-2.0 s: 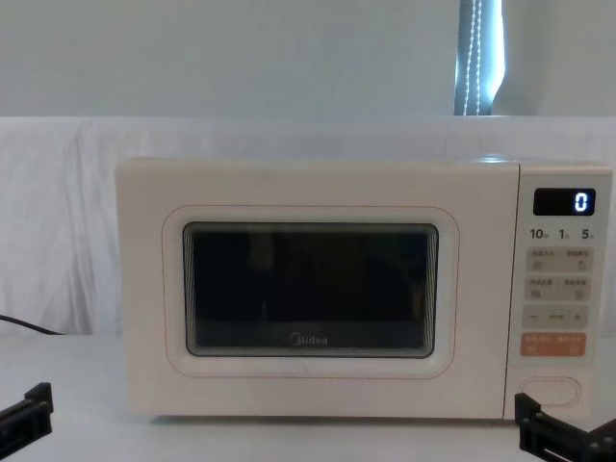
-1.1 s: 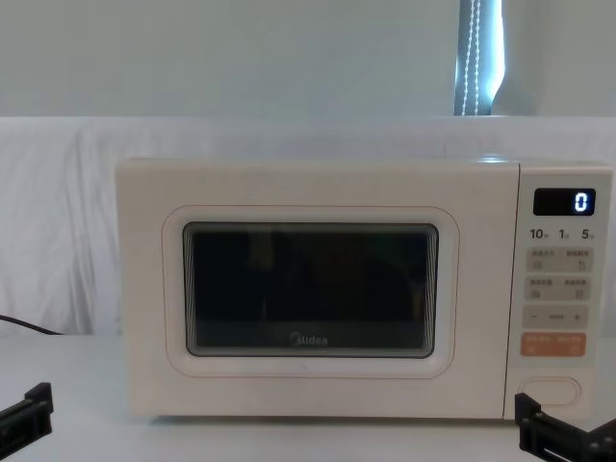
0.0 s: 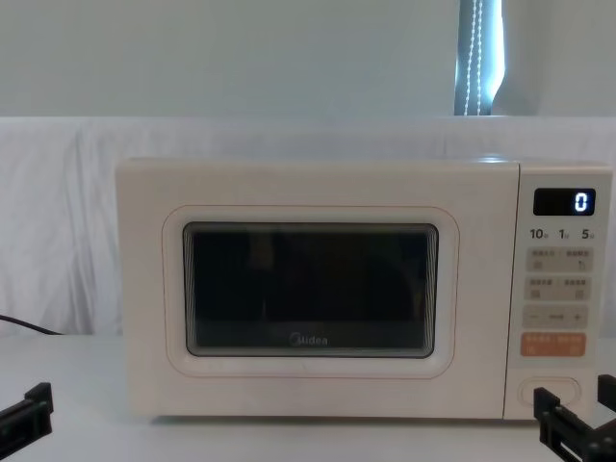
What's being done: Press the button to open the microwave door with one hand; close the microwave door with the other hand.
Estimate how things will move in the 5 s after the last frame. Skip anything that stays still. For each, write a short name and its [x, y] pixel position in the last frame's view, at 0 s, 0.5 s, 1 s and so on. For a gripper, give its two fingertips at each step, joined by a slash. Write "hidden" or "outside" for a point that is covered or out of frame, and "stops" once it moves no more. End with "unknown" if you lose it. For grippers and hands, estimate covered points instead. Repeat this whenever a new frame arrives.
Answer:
right gripper: [540, 401]/[604, 388] [559, 400]/[594, 393] [577, 395]/[588, 394] [589, 384]/[599, 383] [586, 388]/[596, 387] [584, 393]/[594, 392] [566, 400]/[575, 399] [555, 402]/[564, 401] [551, 400]/[561, 399] [549, 399]/[558, 398] [546, 397]/[556, 396]

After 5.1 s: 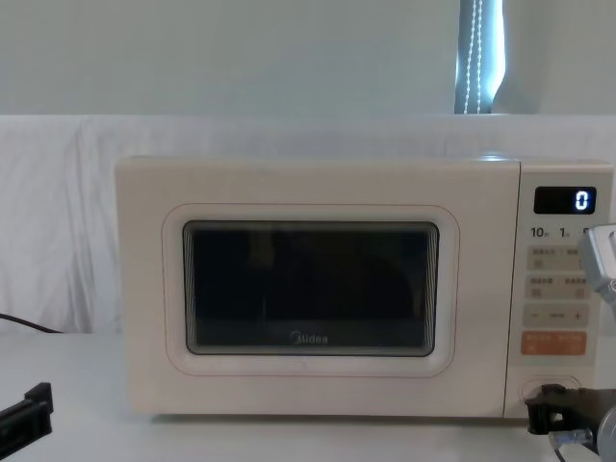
cream microwave door: [317, 289] [317, 289] [317, 289] [318, 289] [313, 303] [258, 328] [186, 337] [166, 338] stops
right gripper: [546, 397]/[555, 396] [547, 395]/[556, 394] [548, 393]/[557, 392] [548, 390]/[558, 389] [552, 391]/[561, 390] [550, 391]/[560, 390] [537, 393]/[547, 392] [532, 402]/[543, 401] [574, 399]/[581, 398] [614, 400]/[614, 399] outside

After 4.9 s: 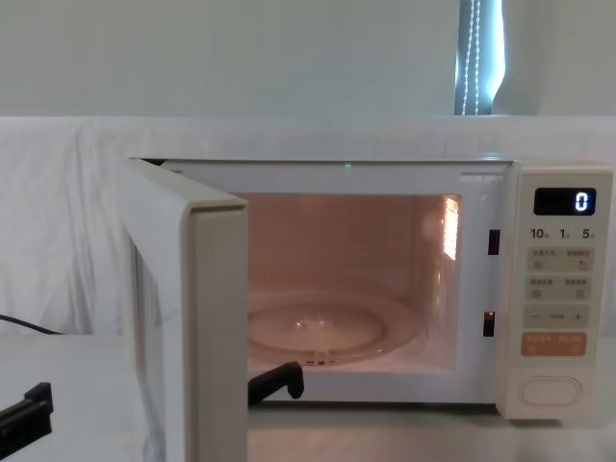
cream microwave door: [166, 338] [166, 338] [166, 338] [166, 338] [166, 338] [166, 338] [166, 338] [166, 338] [166, 338] [172, 338] [208, 336]
left gripper: [45, 397]/[0, 385] [45, 397]/[0, 385] [45, 397]/[0, 385] [40, 396]/[0, 385] [16, 396]/[0, 388] [11, 392]/[0, 390] outside [8, 312]/[2, 310] [68, 283]/[62, 281] [145, 269]/[139, 267] [223, 250]/[217, 248]

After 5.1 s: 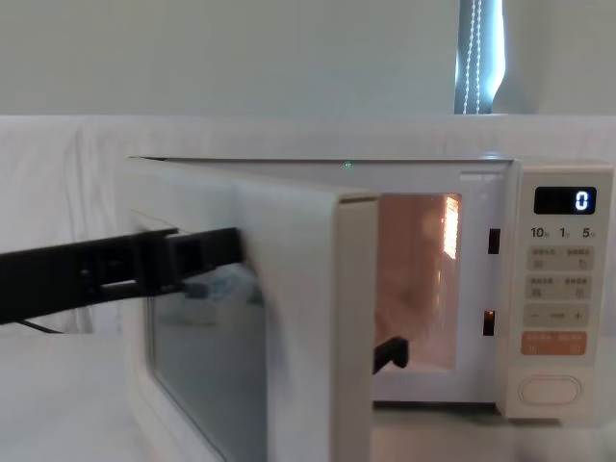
cream microwave door: [217, 336] [251, 329] [275, 322] [295, 314] [306, 308] [311, 303] [314, 298] [316, 293] [317, 289] [316, 287] [315, 284]
left gripper: [239, 245]/[233, 244] [263, 244]/[257, 242] [284, 225]/[278, 224] [286, 214]/[280, 213] [284, 203]/[278, 202] [280, 215]/[274, 214] [287, 210]/[281, 209] [294, 206]/[288, 204] [300, 201]/[294, 199] [303, 196]/[297, 194] [305, 191]/[300, 189]

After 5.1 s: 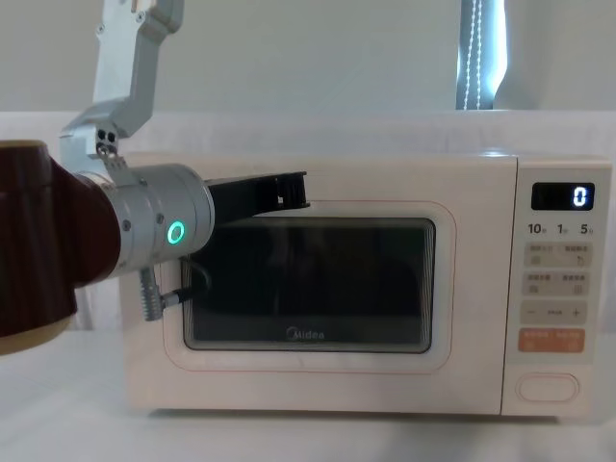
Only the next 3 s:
left gripper: [306, 190]/[300, 188] [259, 201]/[253, 199] [183, 244]/[146, 241] [97, 315]/[38, 309] [27, 383]/[0, 375] [7, 405]/[0, 396] [9, 403]/[0, 395]

